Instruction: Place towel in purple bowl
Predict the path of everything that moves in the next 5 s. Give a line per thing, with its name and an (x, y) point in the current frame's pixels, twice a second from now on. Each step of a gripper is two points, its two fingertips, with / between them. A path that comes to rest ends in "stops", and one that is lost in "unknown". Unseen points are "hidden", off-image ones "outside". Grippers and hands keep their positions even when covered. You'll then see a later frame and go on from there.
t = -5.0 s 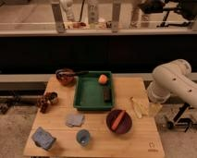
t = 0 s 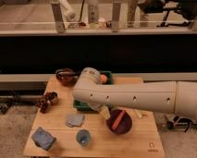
robot's right gripper: (108, 115)/(93, 99) (105, 113)/(89, 98) (101, 111)/(85, 97) (97, 112)/(80, 99) (93, 112)/(75, 100) (90, 111)/(72, 100) (87, 111)/(69, 101) (84, 112)/(66, 101) (85, 113)/(68, 102) (87, 114)/(71, 102) (89, 115)/(73, 103)

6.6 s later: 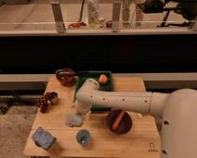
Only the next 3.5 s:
small grey towel: (75, 120) (74, 119) (74, 118) (73, 117) (73, 115) (72, 114) (72, 113) (71, 112)
robot's right gripper: (87, 118)/(71, 106) (85, 118)/(69, 105) (86, 117)/(68, 107) (86, 117)/(69, 109) (82, 118)/(71, 112) (76, 116)/(74, 115) (75, 111)/(74, 111) (77, 108)/(75, 107)

